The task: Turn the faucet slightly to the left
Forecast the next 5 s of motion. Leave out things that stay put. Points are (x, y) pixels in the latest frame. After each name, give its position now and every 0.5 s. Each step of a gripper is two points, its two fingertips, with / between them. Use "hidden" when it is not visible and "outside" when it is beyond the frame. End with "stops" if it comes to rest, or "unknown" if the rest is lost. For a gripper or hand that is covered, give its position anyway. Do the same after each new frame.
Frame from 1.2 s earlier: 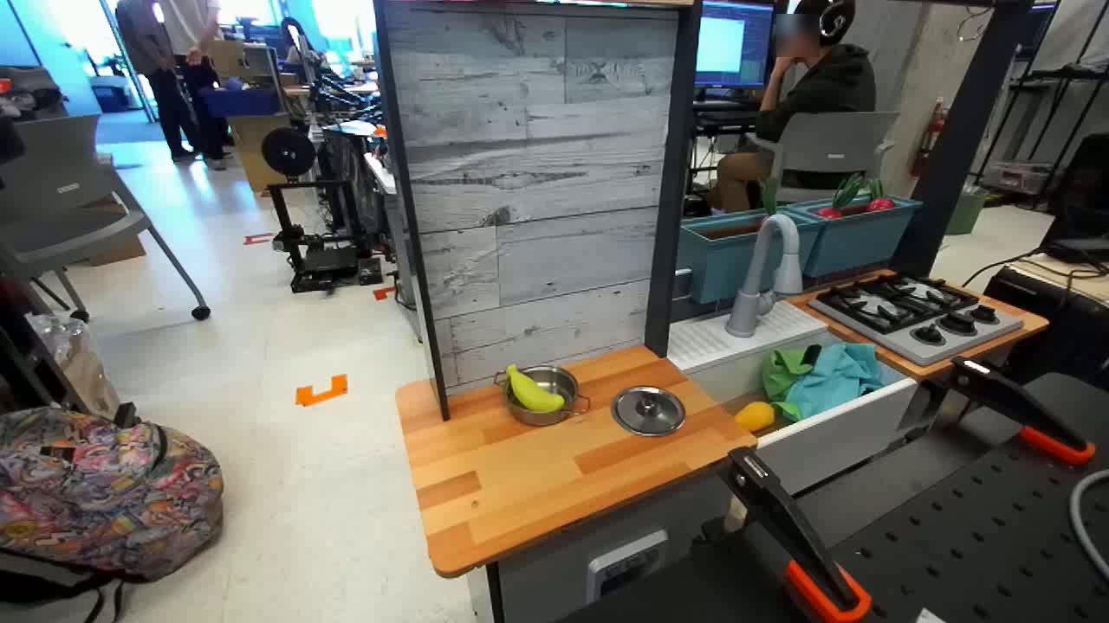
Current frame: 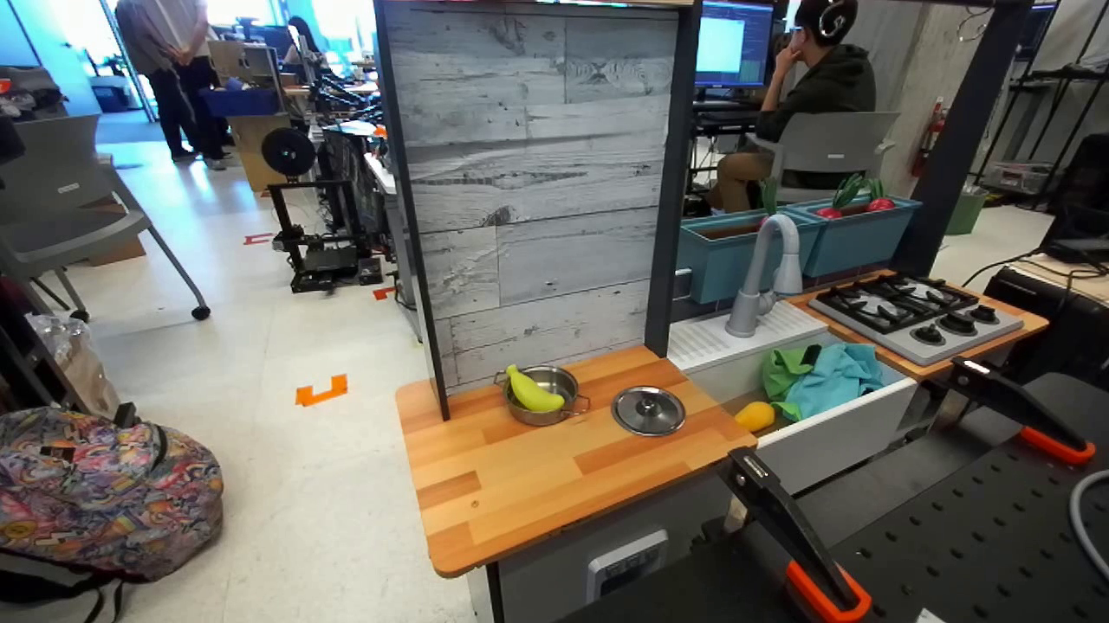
gripper: outside (995, 70)/(914, 66) (902, 154)/(835, 141) (859, 203)/(798, 193) (840, 233)/(781, 227) (823, 250)/(786, 249) (796, 255)/(781, 254) (786, 254)/(771, 252) (772, 252)/(756, 250) (755, 249)/(730, 243) (751, 252)/(697, 236)

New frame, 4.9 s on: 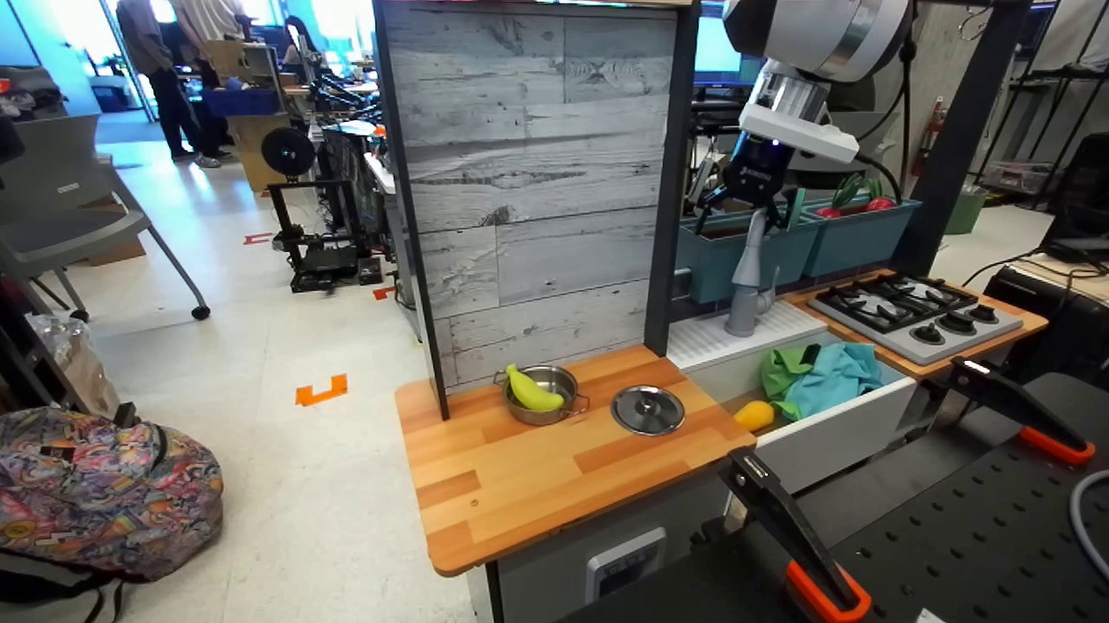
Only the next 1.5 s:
gripper: (750, 252)/(700, 238) (750, 251)/(696, 234) (760, 250)/(705, 234) (815, 232)/(759, 224)

